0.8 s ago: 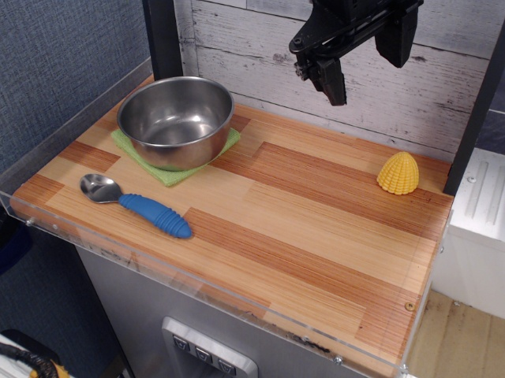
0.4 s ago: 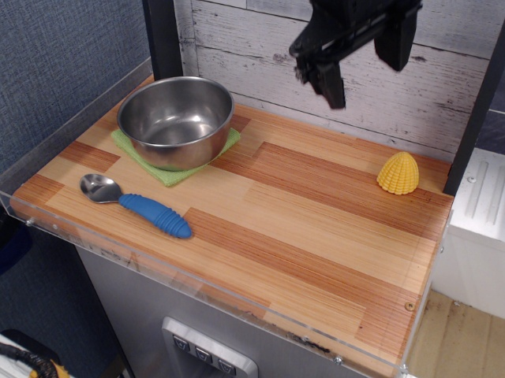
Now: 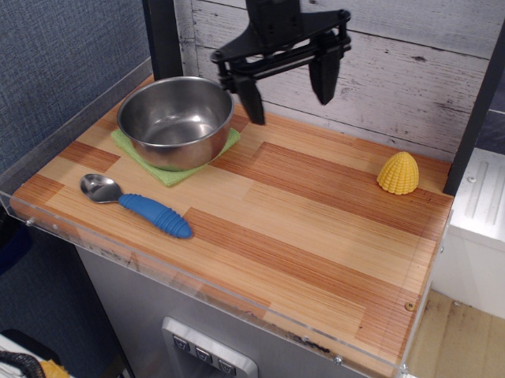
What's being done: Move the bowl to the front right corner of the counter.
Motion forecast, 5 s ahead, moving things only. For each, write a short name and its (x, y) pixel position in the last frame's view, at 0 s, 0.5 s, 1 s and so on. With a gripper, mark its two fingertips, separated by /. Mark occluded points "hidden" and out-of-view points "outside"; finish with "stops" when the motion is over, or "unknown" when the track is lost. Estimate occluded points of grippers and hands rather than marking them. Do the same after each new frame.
stainless steel bowl: (176, 124) (176, 124) (176, 124) (176, 124) (176, 124) (176, 124) (175, 124) (176, 121) (192, 100) (223, 115) (261, 156)
black robot gripper: (259, 124)/(325, 104) (211, 95)/(265, 97) (217, 97)/(261, 111) (215, 109)/(257, 127) (202, 128)/(245, 146) (204, 143)/(241, 161) (209, 147)/(230, 158) (210, 142)/(222, 148) (226, 121)/(239, 127) (256, 139)/(268, 147) (291, 186)/(303, 195)

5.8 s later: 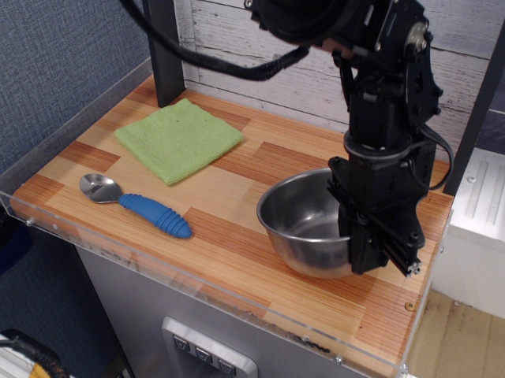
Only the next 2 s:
stainless steel bowl: (322, 222) (330, 229) (338, 235) (342, 238) (342, 238)
black robot gripper: (348, 261)/(360, 273) (352, 264)/(374, 293) (355, 267)/(388, 312) (364, 239)/(405, 290) (372, 210)/(417, 260)

